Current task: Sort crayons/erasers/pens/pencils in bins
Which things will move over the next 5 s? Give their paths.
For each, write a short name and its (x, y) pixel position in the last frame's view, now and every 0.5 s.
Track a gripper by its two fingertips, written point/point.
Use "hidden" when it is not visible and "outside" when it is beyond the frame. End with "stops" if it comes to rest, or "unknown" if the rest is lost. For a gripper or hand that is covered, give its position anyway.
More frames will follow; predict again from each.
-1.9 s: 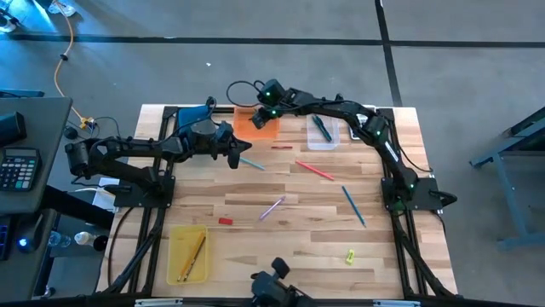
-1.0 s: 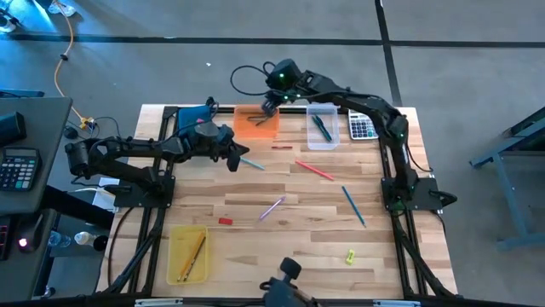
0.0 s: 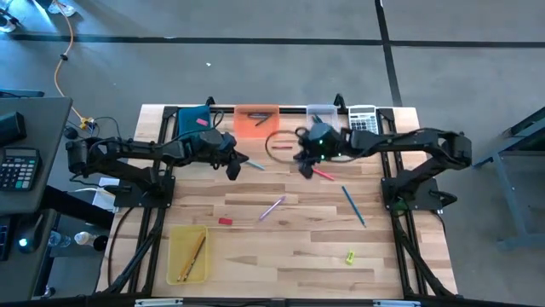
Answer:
purple pen: (272, 208) (272, 208) (272, 208) (272, 208) (274, 206) (279, 195) (297, 166) hidden hidden hidden (312, 130)
robot's left gripper: (249, 159)/(249, 159) (249, 159)/(249, 159) (249, 160)/(249, 160) (249, 160)/(249, 160) (249, 160)/(249, 160) (248, 156)/(248, 156) (250, 150)/(250, 150) stops
robot's right gripper: (293, 159)/(293, 159) (286, 197)/(286, 195) (277, 206)/(275, 199) (279, 208)/(276, 201) (279, 203)/(279, 202) (281, 195)/(281, 194) (303, 167)/(304, 166) (324, 124)/(325, 124) (323, 125)/(324, 125) (321, 129)/(323, 128) (318, 125)/(323, 123)

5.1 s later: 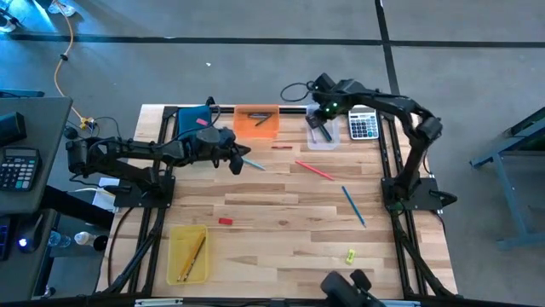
red eraser: (226, 221) (226, 221) (226, 221) (226, 221) hidden hidden hidden hidden hidden hidden (196, 135)
robot's left gripper: (251, 150)/(251, 150) (251, 155)/(251, 155) (237, 180)/(237, 180) (229, 210)/(229, 213) (225, 216)/(224, 226) (227, 220)/(227, 227) (228, 217)/(228, 219) (224, 180)/(225, 182) (205, 136)/(207, 136) (202, 128)/(203, 128) (200, 129)/(205, 130)
robot's right gripper: (319, 121)/(322, 119) (323, 109)/(323, 108) (331, 121)/(331, 121) stops

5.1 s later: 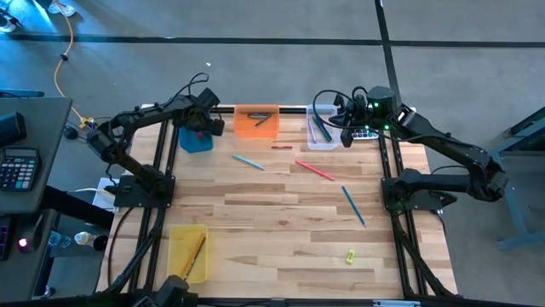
pink pencil: (315, 171) (315, 171) (315, 171) (315, 171) (315, 171) (303, 169) (291, 167) (279, 165) (269, 159) (266, 158) (264, 159)
robot's left gripper: (200, 128)/(206, 129) (203, 123)/(208, 125) (232, 149)/(232, 149) (240, 155)/(240, 155) (241, 159)/(241, 159) (242, 161)/(242, 161) (242, 162)/(242, 162) (243, 151)/(243, 154) (253, 137)/(253, 146) (258, 141)/(257, 148) (258, 144)/(257, 146)
robot's right gripper: (329, 120)/(329, 120) (330, 123)/(330, 123) (333, 150)/(333, 150) (326, 172)/(328, 168) (324, 179)/(327, 174) (325, 178)/(326, 177) (313, 182)/(313, 181) (290, 175)/(290, 175) (274, 166)/(275, 166) stops

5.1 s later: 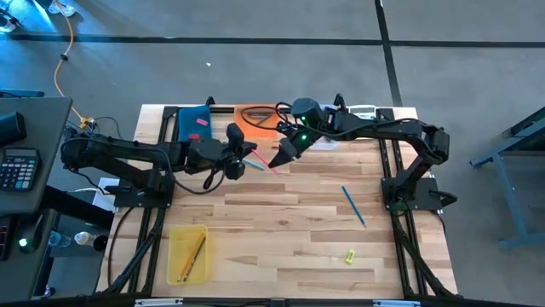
pink pencil: (263, 159) (260, 159) (245, 176) (221, 205) (192, 241) (191, 246) (190, 250) (189, 255) stops
robot's left gripper: (257, 145)/(257, 146) (255, 147)/(255, 147) (236, 167)/(236, 167) (212, 218)/(212, 218) (185, 255)/(186, 255) (185, 257)/(185, 257) (183, 257)/(185, 258) (181, 255)/(186, 259) (197, 222)/(198, 222) (213, 189)/(213, 189) (234, 170)/(234, 170)
robot's right gripper: (270, 167)/(271, 167) (269, 157)/(271, 157) (289, 115)/(291, 111) (300, 104)/(300, 104) (299, 104)/(299, 104) (298, 101)/(298, 101) (298, 100)/(298, 100) (298, 99)/(298, 99) (293, 106)/(293, 106) (280, 128)/(280, 128) (306, 129)/(306, 129)

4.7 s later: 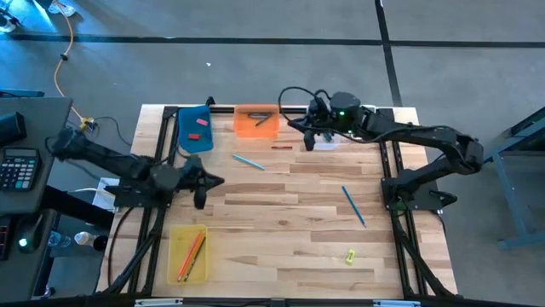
light blue pen: (249, 162) (249, 162) (249, 162) (249, 162) (249, 162) (248, 163) (248, 164) (257, 168) (265, 174) (268, 180) (281, 181)
robot's left gripper: (224, 181)/(224, 181) (236, 165)/(236, 165) (240, 162)/(240, 162) (249, 165)/(250, 165) (254, 160)/(253, 167) (251, 167)/(250, 169) (250, 170)/(250, 170) (259, 167)/(259, 167) (270, 174)/(270, 174) (274, 177)/(274, 177) (280, 176)/(280, 176)
robot's right gripper: (288, 123)/(288, 123) (315, 142)/(315, 142) (339, 172)/(339, 172) (340, 172)/(340, 172) (337, 171)/(337, 171) (336, 171)/(336, 171) (337, 164)/(337, 164) (322, 155)/(322, 155) (296, 169)/(297, 162) (288, 170)/(287, 162) (288, 172)/(286, 163)

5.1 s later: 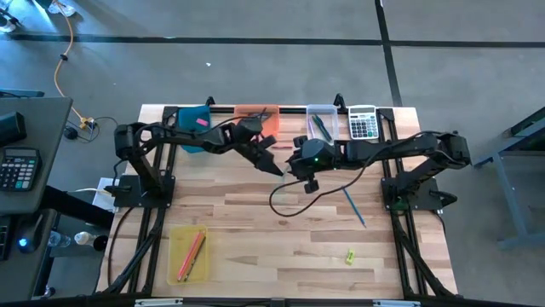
light blue pen: (284, 182) (296, 194) (296, 194) (297, 193) (299, 188) (306, 162) (314, 137) (318, 125) (317, 131) stops
robot's left gripper: (282, 175)/(282, 175) (280, 176)/(280, 176) (259, 169)/(259, 169) (249, 165)/(249, 165) (249, 163)/(249, 163) (251, 152)/(251, 152) (252, 147)/(252, 147) (252, 145)/(252, 145) (252, 145)/(252, 145) (258, 159)/(258, 159) (258, 163)/(258, 163)
robot's right gripper: (288, 171)/(286, 163) (295, 175)/(294, 167) (301, 193)/(303, 188) (302, 201)/(305, 196) (302, 194)/(302, 193) (322, 137)/(322, 137) (325, 132)/(325, 132) (323, 136)/(324, 135) (320, 127)/(324, 125) (326, 130)/(326, 130) (340, 182)/(340, 182)

